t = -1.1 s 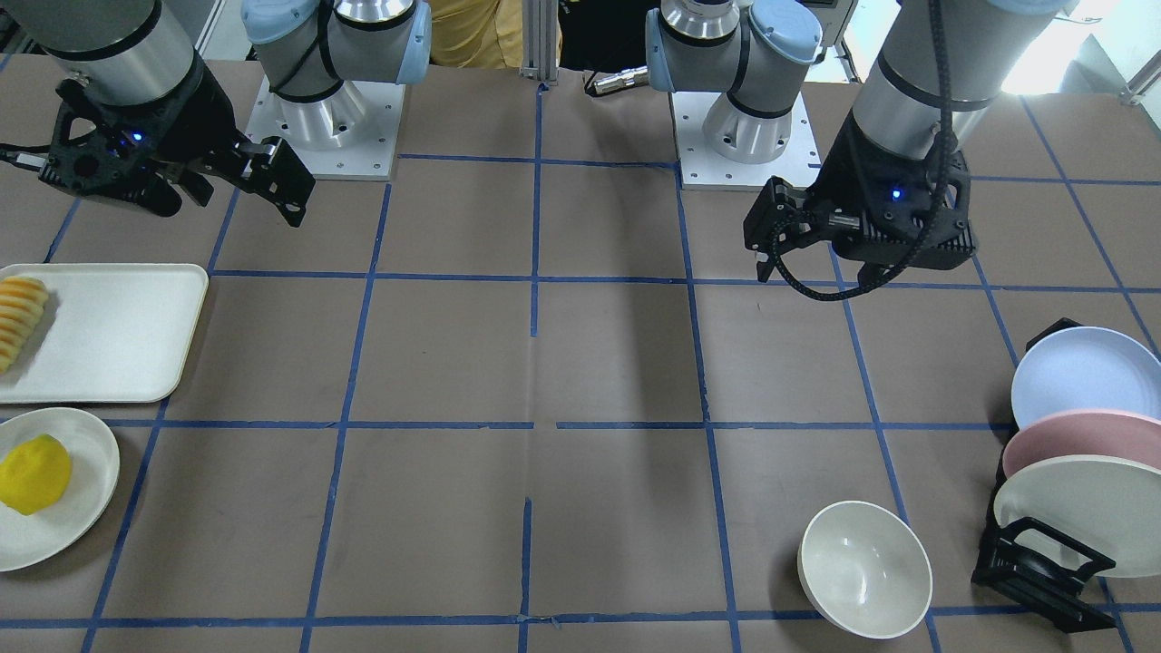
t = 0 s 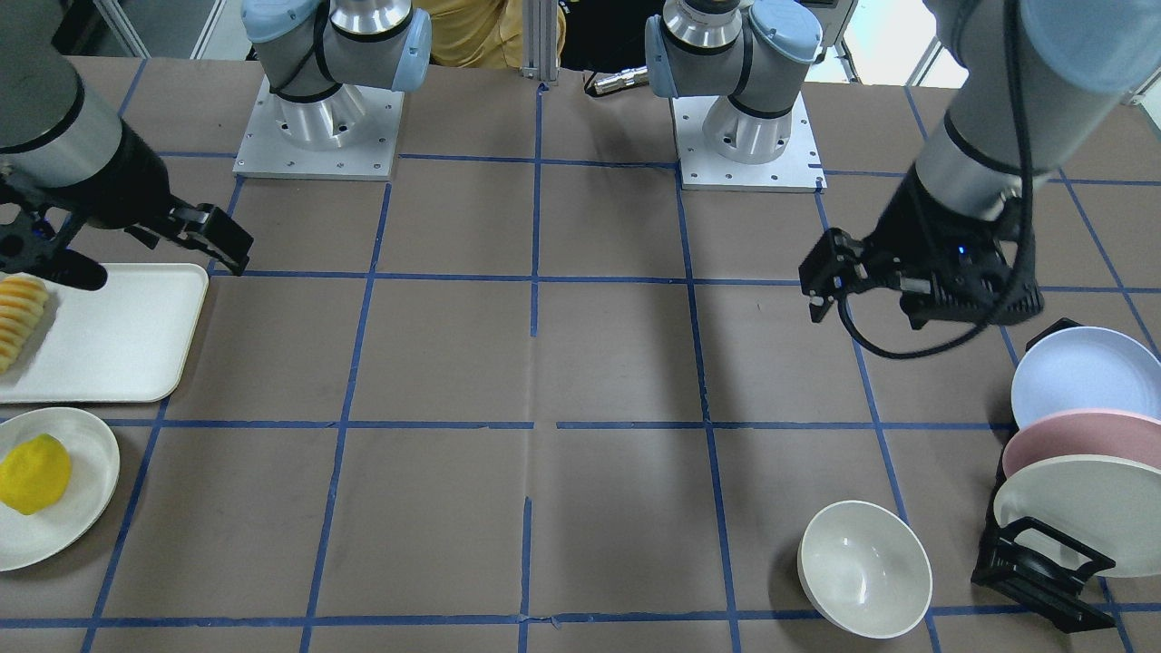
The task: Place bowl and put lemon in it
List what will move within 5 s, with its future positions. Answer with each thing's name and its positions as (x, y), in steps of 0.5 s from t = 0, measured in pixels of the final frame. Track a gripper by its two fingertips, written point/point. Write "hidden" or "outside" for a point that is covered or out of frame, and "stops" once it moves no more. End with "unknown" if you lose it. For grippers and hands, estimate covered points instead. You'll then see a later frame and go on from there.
white bowl: (865, 570) (865, 570) (865, 570) (861, 566) (843, 553) (825, 539) (771, 517) (618, 472) (538, 421) stops
yellow lemon: (33, 475) (33, 475) (33, 475) (33, 471) (33, 454) (34, 438) (50, 423) (107, 409) (241, 411) (348, 421) (443, 423)
robot's left gripper: (905, 325)/(815, 319) (963, 492)/(883, 487) (955, 570)/(884, 564) (923, 575)/(881, 570) (906, 566)/(892, 564) (905, 557)/(905, 557) (812, 525)/(812, 525) (616, 455)/(616, 455) (580, 418)/(580, 418) (603, 416)/(581, 416) (746, 363)/(664, 356)
robot's right gripper: (236, 268)/(156, 243) (75, 372)/outside (30, 436)/outside (63, 453)/outside (73, 466)/(19, 470) (60, 440)/(9, 443) (107, 411)/(51, 409) (179, 402)/(123, 398) (290, 401)/(235, 399) (379, 408)/(326, 409) (481, 419)/(433, 417)

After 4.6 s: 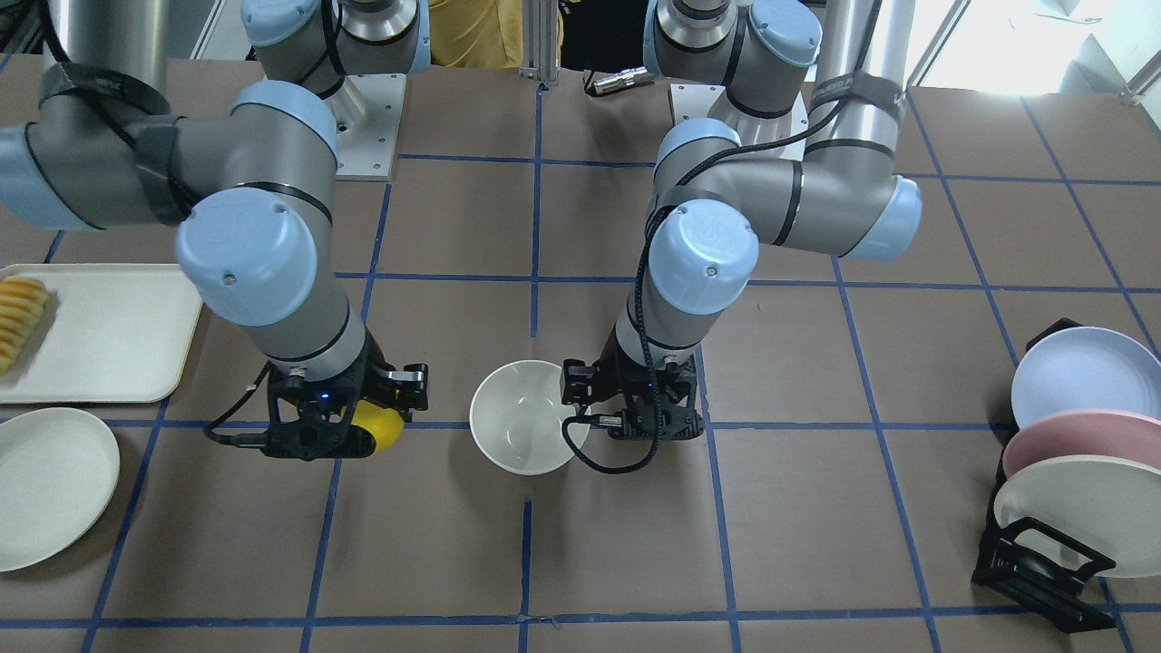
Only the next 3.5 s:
yellow lemon: (375, 424) (468, 423) (529, 426) (537, 422) stops
robot's left gripper: (628, 411)/(587, 411) (790, 333)/(705, 324) (850, 270)/(762, 259) (837, 274)/(749, 263) (839, 272)/(751, 260) (840, 270)/(752, 258) (854, 260)/(765, 250) (856, 258)/(767, 248)
robot's right gripper: (403, 413)/(351, 413) (510, 417)/(463, 415) (560, 416)/(516, 414) (554, 412)/(513, 411) (558, 413)/(498, 412) (523, 400)/(453, 394) (411, 362)/(336, 345) (332, 273)/(248, 262)

